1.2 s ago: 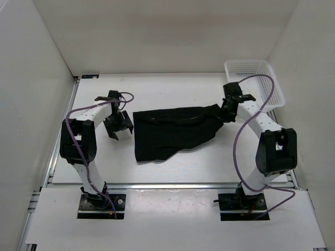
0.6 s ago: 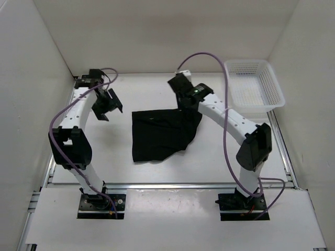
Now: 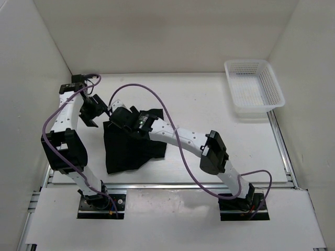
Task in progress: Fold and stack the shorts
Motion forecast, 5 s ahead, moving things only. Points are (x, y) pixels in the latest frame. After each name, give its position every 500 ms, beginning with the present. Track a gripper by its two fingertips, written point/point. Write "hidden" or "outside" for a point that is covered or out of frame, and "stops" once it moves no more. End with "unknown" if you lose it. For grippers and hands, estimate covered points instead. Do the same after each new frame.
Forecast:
black shorts: (133, 141) (133, 141) (134, 141) (138, 141) (140, 140) (144, 139) (150, 137) (156, 136) (156, 136) (158, 137) (144, 132)
robot's left gripper: (98, 126)/(109, 117) (115, 138)/(129, 131) (124, 139)/(139, 135) (135, 137)/(141, 135) (133, 137)/(146, 133) (146, 133)/(146, 133) (161, 124)/(161, 124) (162, 129)/(170, 127) (160, 132)/(172, 130) (168, 131)/(168, 131) (148, 120)/(149, 120)
robot's right gripper: (125, 135)/(139, 123) (176, 120)/(194, 118) (180, 128)/(197, 127) (181, 128)/(198, 127) (169, 130)/(185, 129) (163, 132)/(176, 132) (178, 135)/(178, 135) (181, 133)/(185, 133) (190, 119)/(205, 122) (205, 118)/(220, 122) (210, 118)/(226, 122)

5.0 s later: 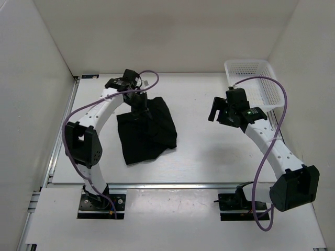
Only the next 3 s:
black shorts: (146, 132) (130, 137) (127, 137) (155, 127) (169, 124) (162, 124) (162, 124)
robot's left gripper: (152, 119)/(152, 119) (136, 125)/(137, 125) (140, 115)/(140, 115) (180, 101)/(181, 101) (178, 110)/(178, 110) (137, 130)/(151, 127) (123, 112)/(141, 107)
robot's right gripper: (210, 117)/(226, 122) (190, 119)/(206, 121) (161, 128)/(174, 126) (215, 110)/(232, 116) (218, 117)/(236, 123) (218, 119)/(235, 125) (209, 121)/(227, 125)

